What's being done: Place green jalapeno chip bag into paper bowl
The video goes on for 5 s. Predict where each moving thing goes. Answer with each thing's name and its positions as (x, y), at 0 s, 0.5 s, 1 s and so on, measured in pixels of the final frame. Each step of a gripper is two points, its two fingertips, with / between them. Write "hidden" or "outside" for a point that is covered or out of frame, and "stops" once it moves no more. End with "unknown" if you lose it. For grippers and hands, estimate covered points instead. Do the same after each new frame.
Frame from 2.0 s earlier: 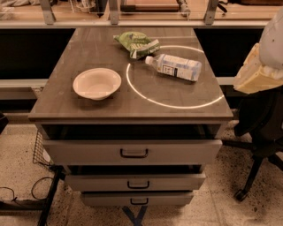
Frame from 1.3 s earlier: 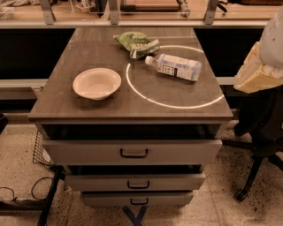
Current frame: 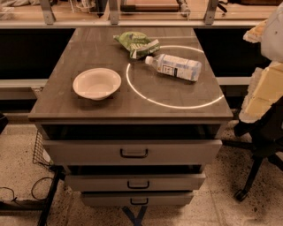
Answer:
robot gripper: (245, 119)/(245, 37) (232, 84)/(250, 12) (214, 56)/(238, 4) (194, 31)/(217, 6) (188, 11)/(198, 4) (181, 14)/(190, 7) (167, 22)/(178, 13) (153, 30)/(164, 21) (145, 34)/(157, 25) (140, 36)/(151, 28) (133, 38)/(144, 30)

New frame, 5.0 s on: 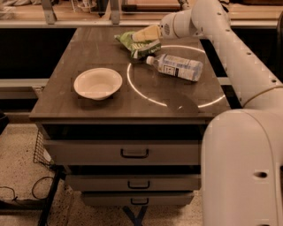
green jalapeno chip bag: (137, 45) (137, 45) (137, 45) (135, 44) (132, 42) (130, 41) (129, 41) (129, 41) (129, 41) (129, 39) (129, 34)
robot gripper: (133, 38)/(144, 30) (130, 38)/(141, 30) (125, 43)/(135, 34) (122, 51)/(132, 40) (120, 55)/(130, 42) (124, 54)/(130, 44) (127, 53)/(130, 46) (126, 53)/(130, 46) (126, 53)/(130, 46) (127, 50)/(130, 44) (128, 43)/(131, 38)

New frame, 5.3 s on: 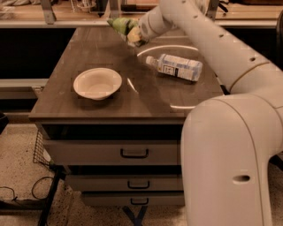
green jalapeno chip bag: (128, 31) (132, 8) (140, 0) (139, 3) (138, 6) (130, 14) (114, 31) (99, 47) (88, 60) (83, 69) (87, 74)
robot gripper: (129, 39)/(132, 34) (132, 17)/(134, 12) outside outside outside (135, 23)/(137, 16) (120, 41)/(122, 34) (107, 56)/(110, 49) (97, 68)/(99, 61) (89, 77)/(94, 67) (86, 83)/(95, 67)

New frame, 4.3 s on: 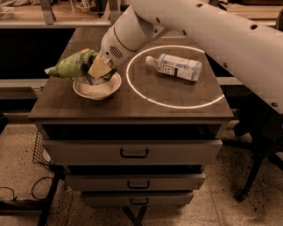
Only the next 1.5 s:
green jalapeno chip bag: (82, 67) (86, 72) (90, 77) (92, 80)
robot gripper: (91, 75)/(94, 68) (87, 81)/(95, 67) (83, 87)/(96, 67) (81, 91)/(96, 67)

